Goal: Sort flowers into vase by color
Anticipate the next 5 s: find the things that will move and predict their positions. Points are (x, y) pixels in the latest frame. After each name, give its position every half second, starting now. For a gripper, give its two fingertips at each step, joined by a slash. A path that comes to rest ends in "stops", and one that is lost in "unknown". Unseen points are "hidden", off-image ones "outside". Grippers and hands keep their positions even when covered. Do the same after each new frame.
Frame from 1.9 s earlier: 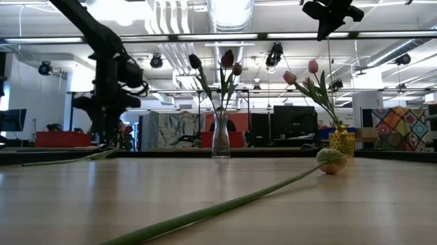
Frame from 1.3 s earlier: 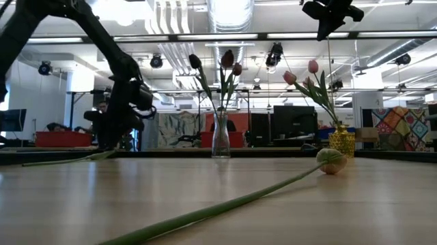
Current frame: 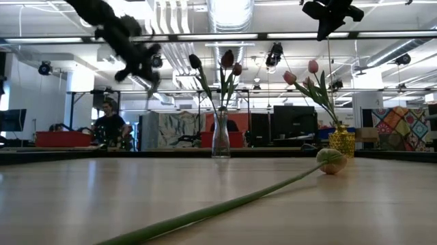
dark red tulip: (149, 93) (175, 22) (193, 32) (211, 43) (214, 56) (212, 69) (210, 81) (208, 84) (208, 88) (209, 90) (211, 95)
robot's left gripper: (156, 83)/(156, 83) (174, 6)/(174, 6) (201, 0)/(201, 0) (213, 18)/(213, 18) (212, 35)/(212, 35) (210, 55)/(210, 55) (209, 57)/(212, 55) (207, 61)/(212, 55) (202, 69)/(207, 64) (195, 64)/(201, 60) (198, 51)/(203, 47)

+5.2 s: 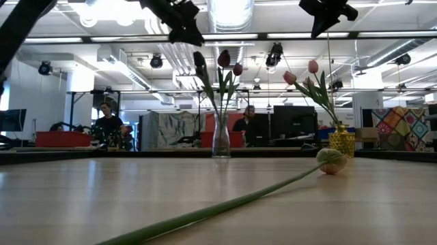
pink tulip: (251, 197) (251, 197) (251, 197) (251, 197) (251, 197) (251, 197) (251, 180) (268, 79) (305, 47) (325, 53) (328, 61)
robot's left gripper: (200, 44)/(203, 42) (205, 26)/(205, 26) (176, 26)/(176, 26) (159, 15)/(159, 15) (155, 21)/(155, 21) (156, 24)/(156, 24) (156, 25)/(156, 25) (162, 28)/(162, 28) (176, 30)/(176, 30) (178, 29)/(178, 29) (178, 23)/(178, 23)
robot's right gripper: (313, 38)/(313, 38) (297, 33)/(297, 34) (295, 45)/(295, 45) (312, 73)/(312, 73) (314, 111)/(324, 114) (316, 162)/(339, 166) (292, 140)/(293, 140) (258, 47)/(258, 47) (286, 13)/(286, 13) (315, 24)/(315, 24) (319, 33)/(319, 33)

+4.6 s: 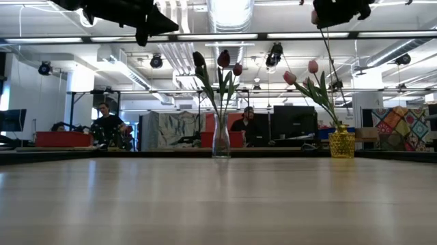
pink tulip: (328, 54) (328, 62) (328, 67) (328, 71) (328, 76) (327, 81) (327, 84) (332, 85) stops
robot's left gripper: (178, 28)/(178, 28) (178, 23)/(178, 23) (178, 23)/(178, 23) (178, 23)/(178, 23) (177, 24)/(177, 24) (177, 24)/(177, 24) (179, 26)/(179, 26) (185, 35)/(185, 35) (181, 26)/(181, 26) (169, 55)/(169, 55) (141, 64)/(141, 64)
robot's right gripper: (318, 27)/(318, 27) (319, 34)/(319, 34) (319, 41)/(319, 41) (320, 42)/(320, 42) (322, 62)/(322, 62) (322, 70)/(329, 69) (325, 58)/(334, 57) (327, 42)/(328, 42) (321, 31)/(321, 31) (306, 57)/(306, 57) (318, 77)/(318, 77)

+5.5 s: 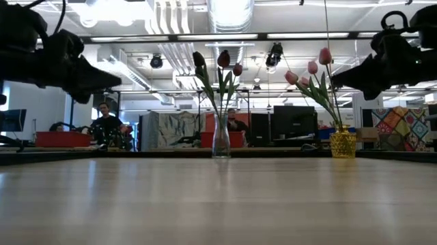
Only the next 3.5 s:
robot's left gripper: (120, 81)/(120, 81) (119, 79)/(119, 79) (120, 87)/(120, 87) (120, 91)/(120, 91) (120, 95)/(120, 95) stops

